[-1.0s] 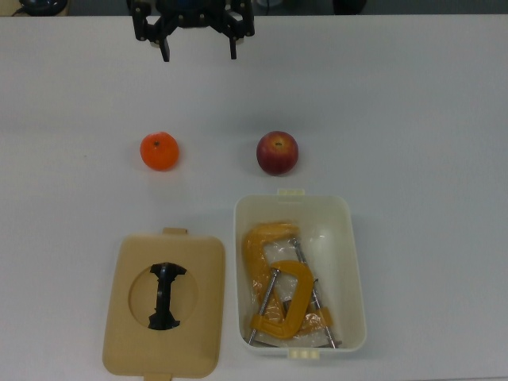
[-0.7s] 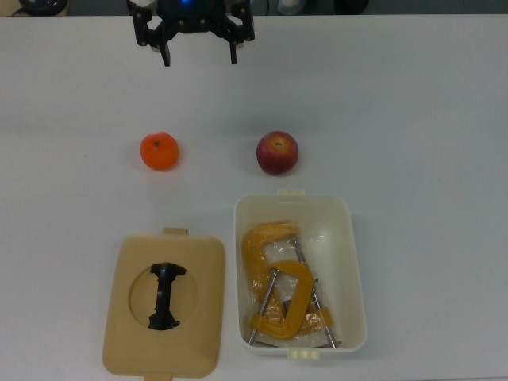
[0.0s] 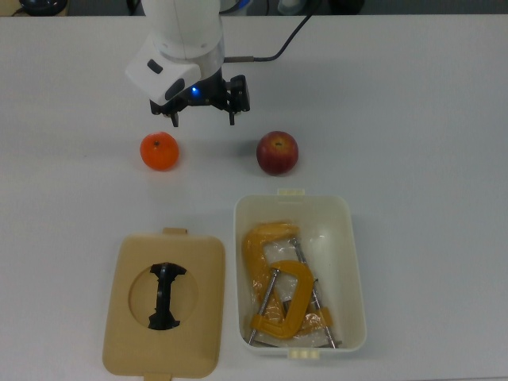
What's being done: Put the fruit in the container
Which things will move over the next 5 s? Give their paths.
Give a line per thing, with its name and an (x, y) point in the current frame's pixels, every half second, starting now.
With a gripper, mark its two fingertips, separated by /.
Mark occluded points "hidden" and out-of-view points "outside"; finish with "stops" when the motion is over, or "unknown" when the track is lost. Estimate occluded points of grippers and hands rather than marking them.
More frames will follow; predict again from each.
orange: (160, 152) (160, 152) (160, 152) (160, 152) (153, 152) (156, 146) (227, 175) (285, 225) (272, 244) stops
gripper: (179, 123)/(230, 122) (172, 135)/(222, 135) (146, 134)/(194, 136) (138, 140)/(184, 143) (137, 148)/(177, 153) (130, 136)/(171, 146) (210, 168)/(252, 183) (268, 212)/(314, 233) (252, 158)/(304, 171) (256, 142)/(302, 148) (254, 147)/(297, 153)

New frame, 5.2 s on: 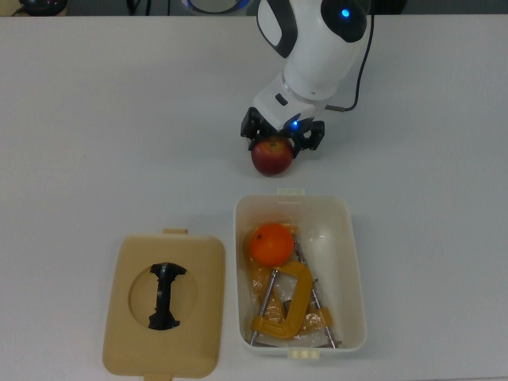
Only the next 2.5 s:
red apple: (272, 154) (292, 160) (278, 205) (289, 259) (313, 304) (321, 324)
gripper: (254, 149)/(293, 156) (277, 144)/(325, 154) (256, 193)/(303, 214) (251, 171)/(303, 191) (205, 82)/(262, 88) (190, 71)/(248, 76)

